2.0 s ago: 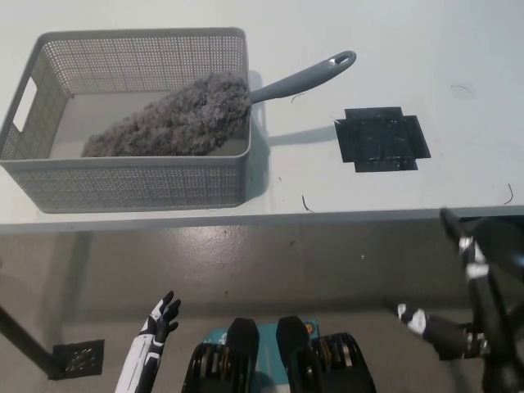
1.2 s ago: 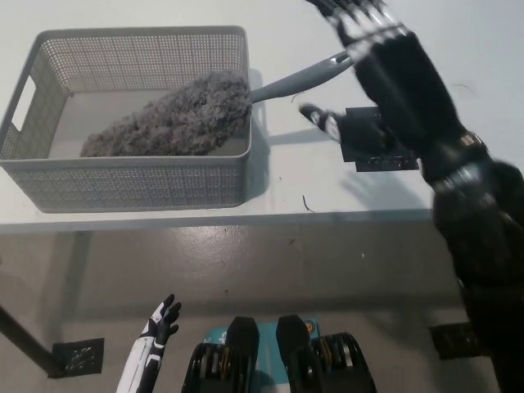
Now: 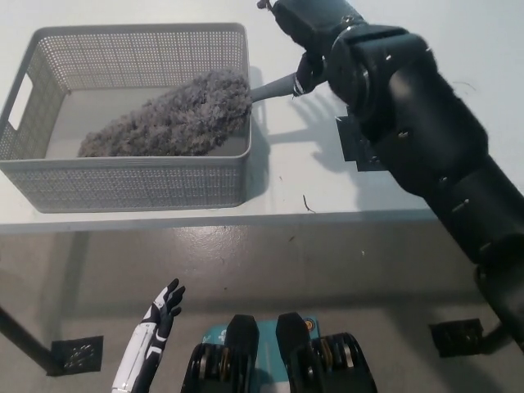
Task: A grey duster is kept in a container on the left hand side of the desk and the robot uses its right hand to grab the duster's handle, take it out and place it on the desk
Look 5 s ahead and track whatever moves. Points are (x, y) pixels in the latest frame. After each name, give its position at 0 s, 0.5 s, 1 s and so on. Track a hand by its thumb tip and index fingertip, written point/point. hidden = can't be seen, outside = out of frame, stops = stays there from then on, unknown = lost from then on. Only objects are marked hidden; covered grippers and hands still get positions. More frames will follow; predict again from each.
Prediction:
grey duster: (202, 113) (202, 113) (199, 112) (187, 102) (181, 86) (187, 76) (226, 20) hidden hidden (331, 48) (335, 66)
left hand: (168, 314)/(177, 279) (174, 318)/(183, 282) (174, 318)/(183, 282) (176, 319)/(185, 283) (185, 322)/(189, 286) (197, 326)/(192, 288) (207, 329)/(197, 290) (215, 335)/(203, 293) (210, 341)/(196, 299) (199, 346)/(181, 307) (190, 352)/(176, 307)
right hand: (296, 93)/(260, 5) (278, 66)/(282, 0) (302, 117)/(281, 44) (320, 147)/(294, 80) (317, 150)/(302, 100) (305, 133)/(299, 99) (287, 97)/(306, 73) (334, 26)/(356, 13) (425, 18)/(444, 12) (429, 98)/(436, 68) (431, 124)/(440, 97)

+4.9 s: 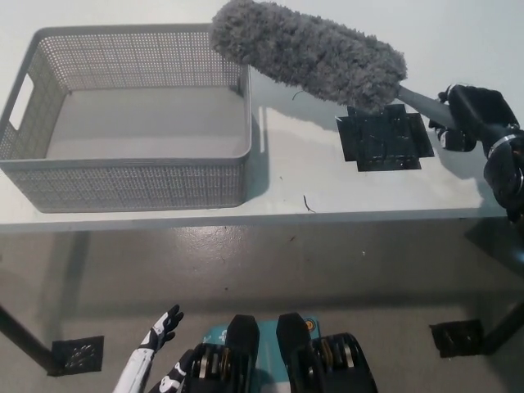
left hand: (192, 350)/(178, 305) (182, 356)/(167, 312) (177, 360)/(161, 317) (176, 360)/(161, 318) (168, 360)/(162, 321) (167, 359)/(168, 323) (176, 353)/(177, 316) (184, 347)/(183, 309) (188, 347)/(183, 308) (188, 342)/(184, 302) (190, 341)/(184, 300)
right hand: (431, 124)/(440, 97) outside outside outside (413, 337)/(437, 296) (390, 367)/(403, 331) (375, 384)/(386, 350) (374, 382)/(392, 346) (370, 379)/(386, 342) (367, 373)/(386, 333) (366, 369)/(384, 330)

